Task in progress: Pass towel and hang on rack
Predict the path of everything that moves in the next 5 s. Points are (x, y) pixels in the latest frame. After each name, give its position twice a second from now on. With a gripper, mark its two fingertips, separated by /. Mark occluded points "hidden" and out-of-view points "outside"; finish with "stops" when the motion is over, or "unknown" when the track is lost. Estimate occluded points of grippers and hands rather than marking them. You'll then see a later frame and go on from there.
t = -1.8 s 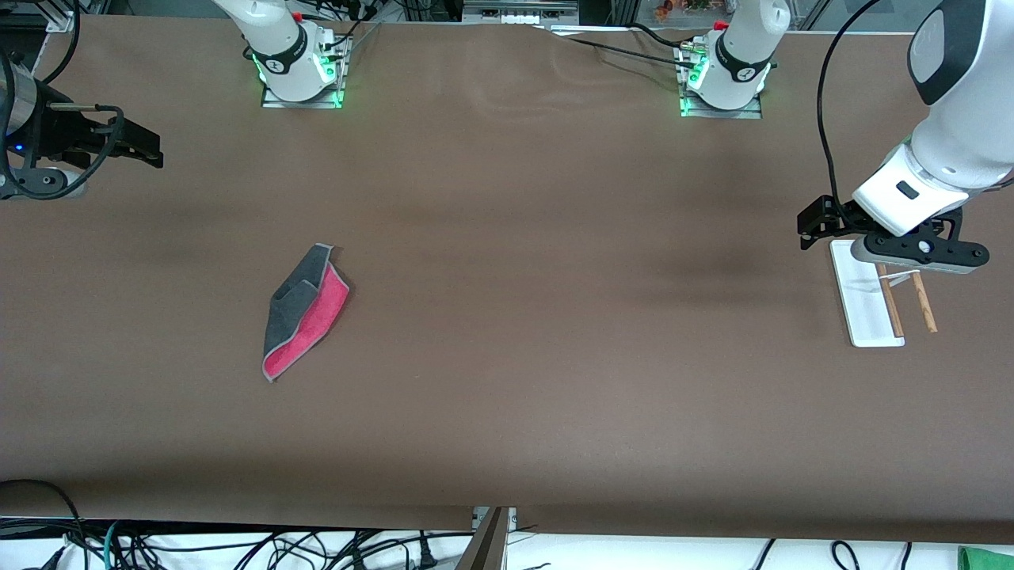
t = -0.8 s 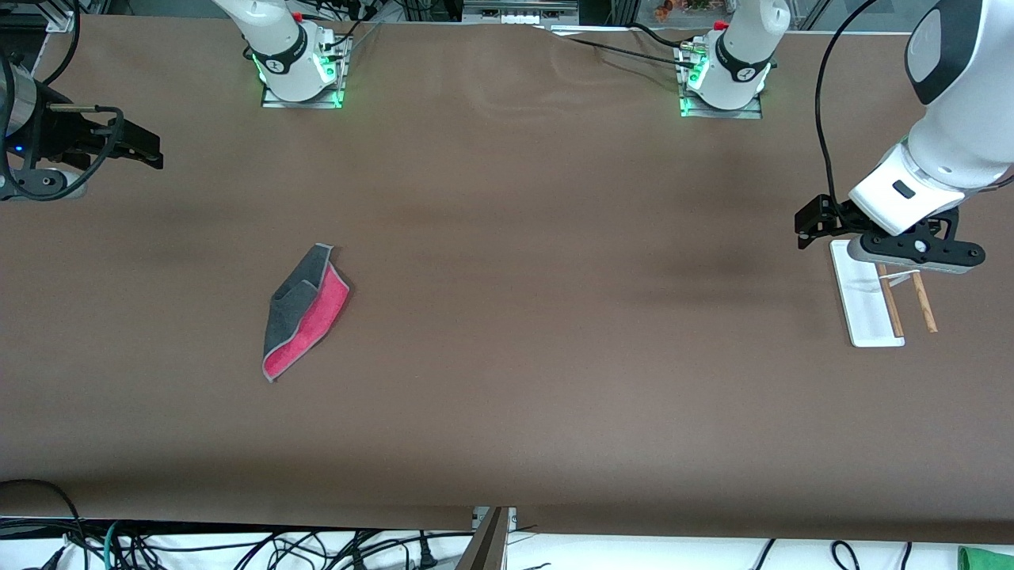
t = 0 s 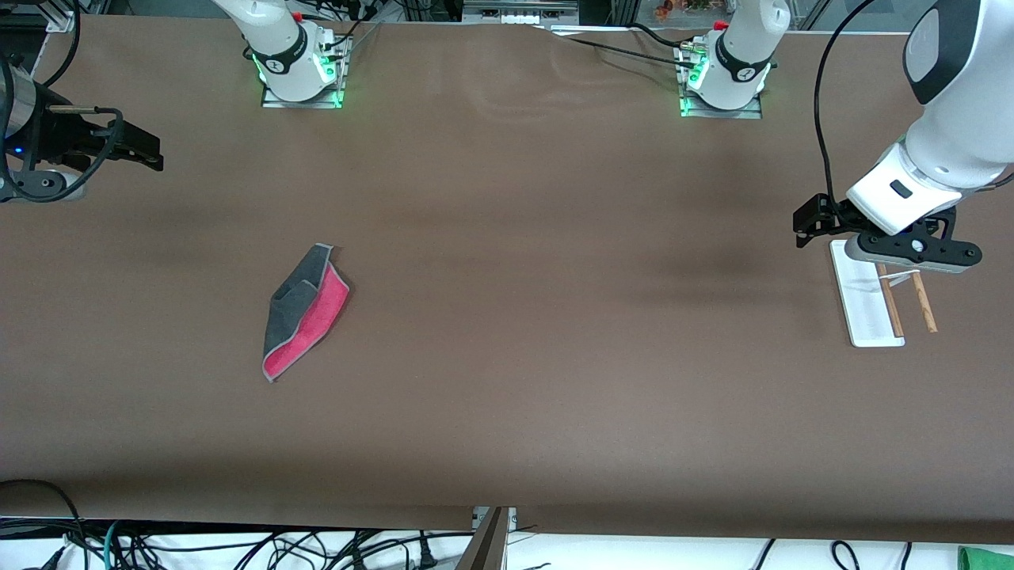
robot's left gripper: (799, 242)/(862, 251) (798, 241)/(861, 251) (798, 241)/(861, 251) (798, 241)/(860, 251) (798, 240)/(860, 249) (795, 239)/(857, 248) (789, 237)/(851, 248) (777, 234)/(839, 246) stops
robot's right gripper: (92, 166)/(158, 165) (111, 188)/(174, 186) (186, 246)/(239, 241) (232, 278)/(280, 268) (271, 290)/(313, 275) (277, 301)/(317, 283) (279, 300)/(317, 280) (275, 303)/(313, 284) (273, 304)/(311, 284) (285, 299)/(296, 293) (287, 303)/(288, 302)

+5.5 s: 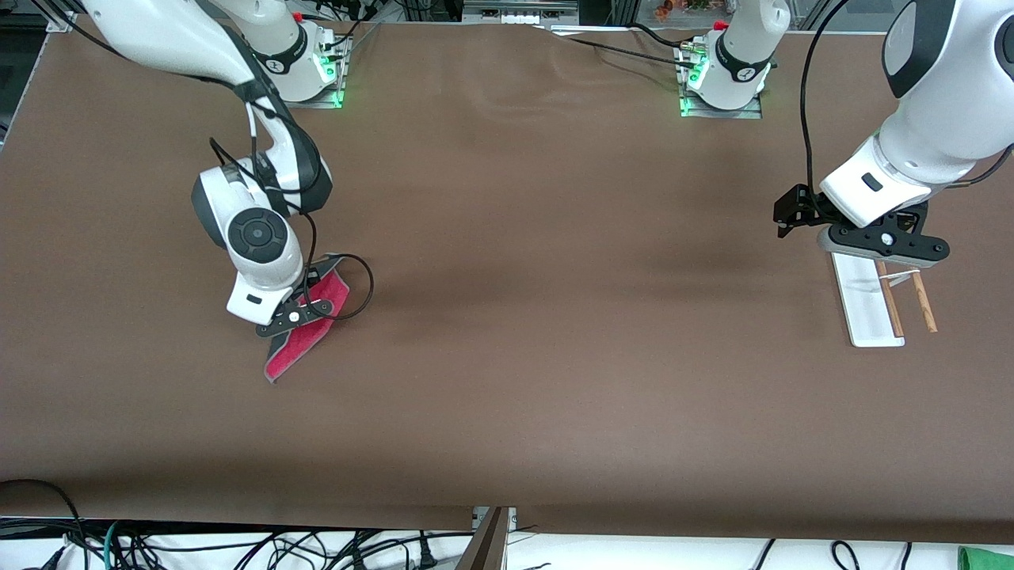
grey and pink towel: (307, 315) (344, 314) (411, 290) (464, 271) (517, 250) (555, 235) (571, 235) (576, 236) stops
robot's left gripper: (781, 232)/(843, 243) (780, 229)/(841, 240) (757, 232)/(814, 244) (701, 236)/(746, 252) (670, 240)/(696, 273) (645, 222)/(654, 272) (614, 212)/(616, 263) (605, 213)/(604, 263) (595, 226)/(593, 262) (595, 242)/(594, 254) (599, 251)/(599, 252)
robot's right gripper: (285, 298)/(286, 297) (315, 279)/(316, 278) (377, 256)/(379, 255) (436, 233)/(438, 232) (499, 214)/(500, 213) (549, 190)/(550, 189) (563, 194)/(564, 193) (570, 195)/(572, 194) stops

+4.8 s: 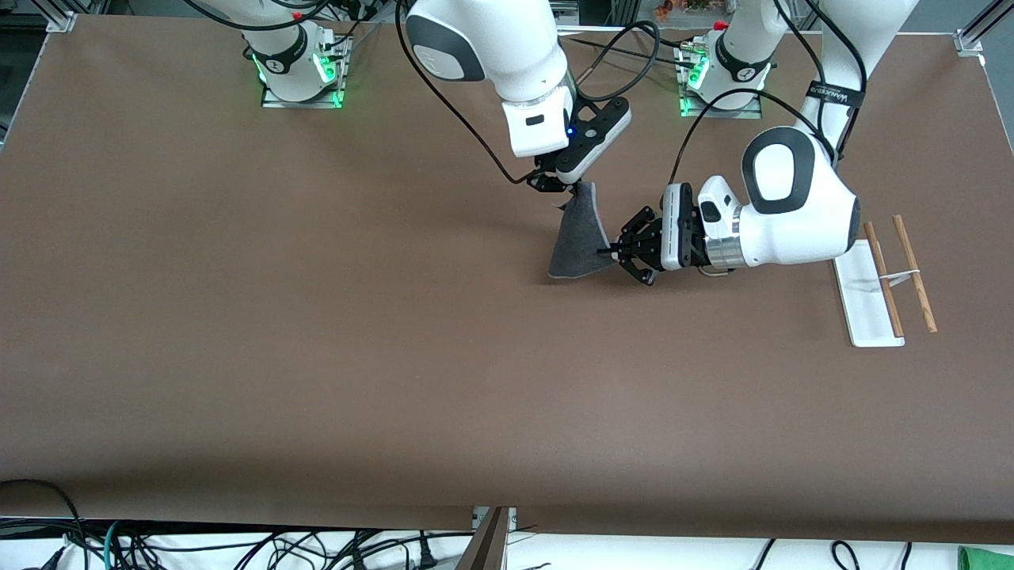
grey and pink towel: (580, 236) (580, 239) (613, 305) (745, 303) (849, 287) (896, 262) (901, 265) (906, 267) (906, 268) (899, 269) (889, 271)
robot's left gripper: (599, 251)/(599, 251) (600, 251)/(600, 252) (628, 253)/(628, 254) (773, 263)/(773, 264) (921, 250)/(921, 251) (981, 240)/(981, 241) (976, 267)/(976, 268) (975, 275)/(975, 276) (967, 281)/(972, 295) (992, 271)/(1012, 314) (999, 270)/outside
robot's right gripper: (575, 192)/(576, 191) (573, 196)/(577, 192) (543, 219)/(575, 189) (401, 264)/(456, 236) (185, 264)/(254, 259) (70, 209)/(140, 216) (72, 187)/(143, 187) (92, 184)/(159, 183) stops

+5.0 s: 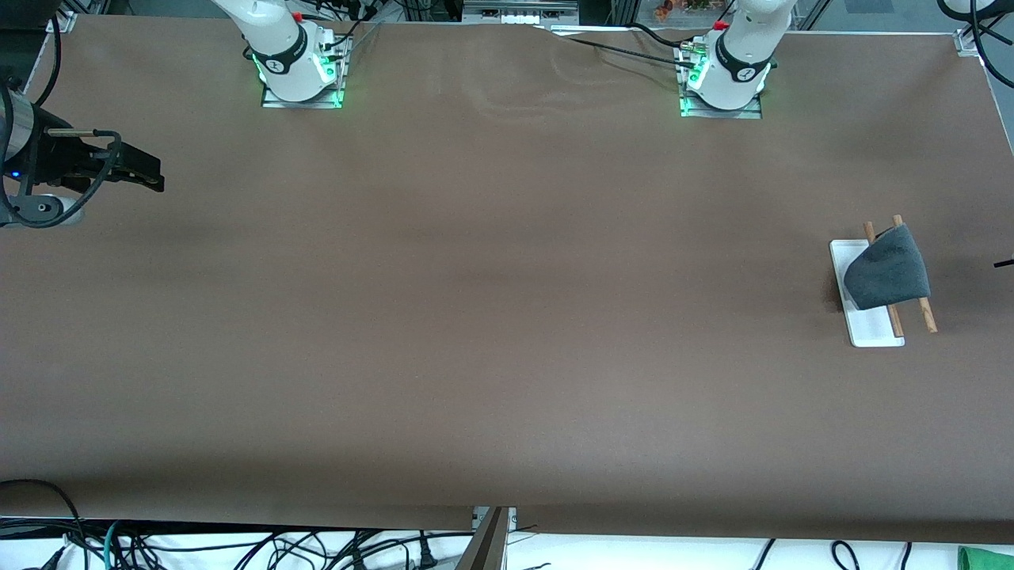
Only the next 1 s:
robot's left gripper: (998, 269)/outside (984, 246)/outside (888, 239)/(939, 268)

